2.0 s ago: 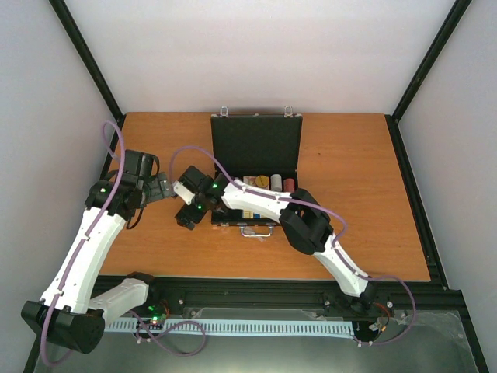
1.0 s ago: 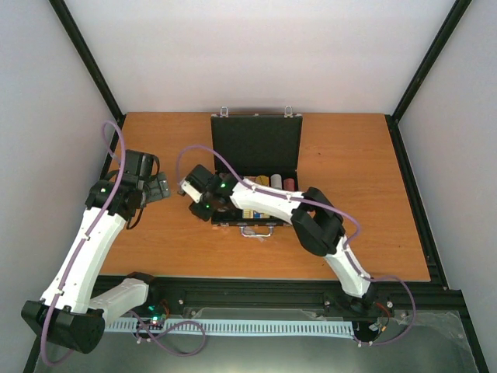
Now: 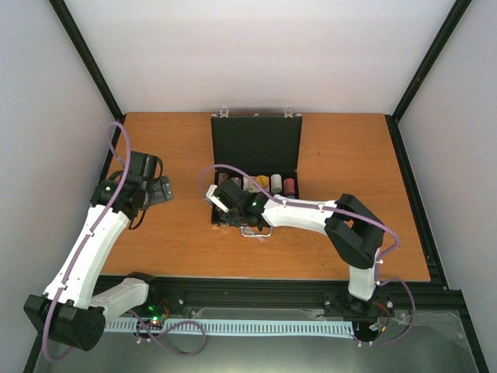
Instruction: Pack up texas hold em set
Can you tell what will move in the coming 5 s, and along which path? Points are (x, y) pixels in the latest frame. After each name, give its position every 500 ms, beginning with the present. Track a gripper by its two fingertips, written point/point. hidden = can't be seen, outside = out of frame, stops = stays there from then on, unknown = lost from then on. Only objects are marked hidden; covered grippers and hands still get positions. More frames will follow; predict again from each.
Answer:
black poker case: (256, 169) (256, 169) (256, 169) (256, 169) (256, 169) (257, 167) (257, 166) (257, 166) (257, 166) (257, 167) (256, 180)
robot's right gripper: (226, 209)/(231, 199) (228, 210)/(234, 200) (224, 231)/(238, 209) (234, 213)/(255, 193) (237, 217)/(257, 198) (235, 213)/(255, 194) (238, 191)/(263, 175) (250, 110)/(281, 104) (254, 113)/(282, 108) (251, 118)/(276, 112) (249, 136)/(274, 129)

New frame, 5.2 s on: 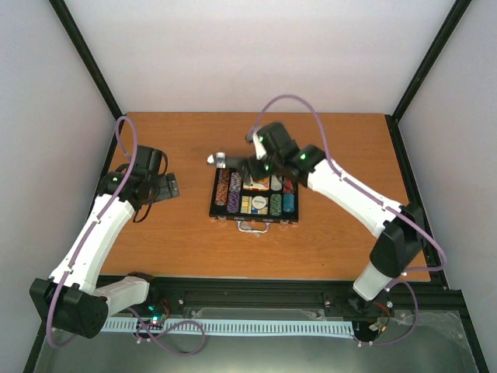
robot's left gripper: (140, 194)/(171, 187) (146, 192)/(177, 185) (183, 188)/(211, 184) (202, 189)/(227, 185) (201, 197)/(224, 192) (205, 201)/(223, 195) (208, 201)/(224, 195) stops
robot's right gripper: (238, 170)/(262, 161) (253, 209)/(277, 201) (281, 215)/(282, 215) (259, 207)/(259, 207) (231, 212)/(231, 212) (220, 218)/(220, 218) (220, 219)/(220, 219) (217, 221)/(217, 221) (216, 214)/(216, 214) (218, 217)/(218, 217) (236, 228)/(237, 228)

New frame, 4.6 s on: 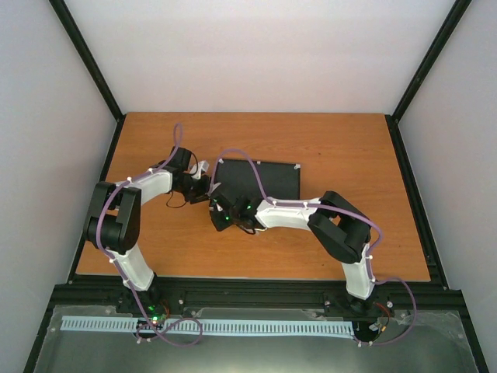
robot's right gripper: (218, 218)/(218, 218) (244, 229)/(244, 229) (242, 220)/(242, 219) (230, 209)/(230, 208) (227, 212)/(228, 211) (223, 211)/(223, 211) (228, 218)/(228, 218) (230, 223)/(230, 223) (236, 225)/(236, 225) (274, 216)/(274, 216) (284, 216)/(285, 216)

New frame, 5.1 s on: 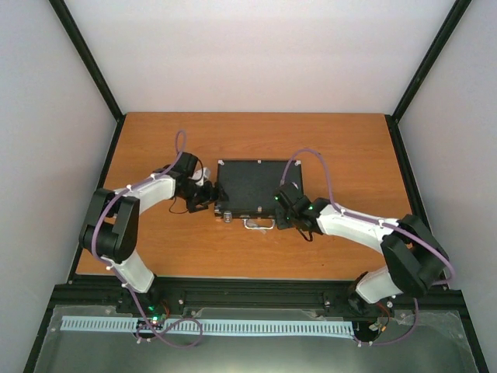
black poker case: (259, 190) (263, 183) (265, 173) (265, 173) (265, 173) (265, 173) (265, 173) (265, 170) (264, 167) stops
robot's left gripper: (209, 207)/(229, 199) (220, 213)/(240, 206) (223, 210)/(244, 204) (226, 191)/(249, 184) (223, 192)/(245, 185) (224, 192)/(245, 185) (224, 192)/(245, 185) (224, 191)/(245, 184) (223, 192)/(243, 184) (216, 192)/(236, 184) (218, 194)/(237, 186)
robot's right gripper: (285, 214)/(285, 214) (293, 208)/(293, 208) (298, 189)/(298, 189) (280, 206)/(281, 206) (261, 215)/(261, 215) (254, 210)/(254, 210) (255, 214)/(255, 214) (251, 212)/(252, 212) (248, 206)/(249, 206) (251, 210)/(251, 210) (243, 207)/(243, 207)

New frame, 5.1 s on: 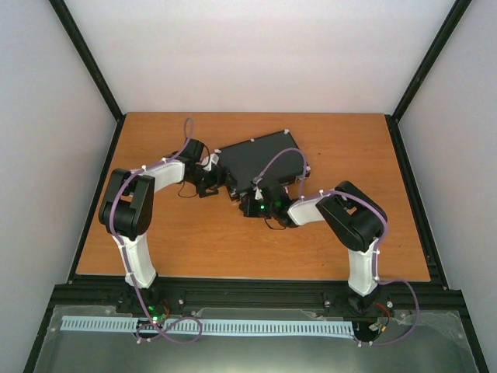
robot's left gripper: (218, 194)/(237, 185) (217, 193)/(236, 184) (211, 166)/(234, 159) (235, 159)/(255, 152) (241, 164)/(260, 157) (241, 163)/(260, 158) (239, 163)/(258, 159) (237, 167)/(256, 162) stops
robot's right gripper: (240, 206)/(241, 206) (248, 207)/(249, 207) (292, 186)/(292, 186) (301, 172)/(301, 172) (302, 176)/(302, 176) (301, 174)/(301, 174) (299, 170)/(299, 170) (301, 186)/(301, 186) (310, 191)/(310, 191) (304, 182)/(304, 183) (301, 175)/(301, 175)

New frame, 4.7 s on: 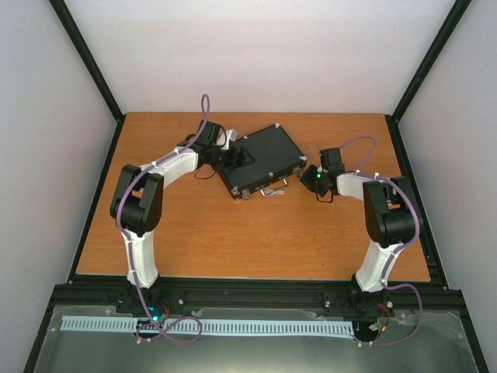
robot's right gripper: (303, 181)/(303, 181) (300, 173)/(300, 173) (300, 171)/(300, 171) (304, 170)/(304, 171) (296, 173)/(296, 173) (290, 171)/(290, 171) (288, 177)/(288, 177) (254, 202)/(255, 202) (249, 200)/(250, 200) stops

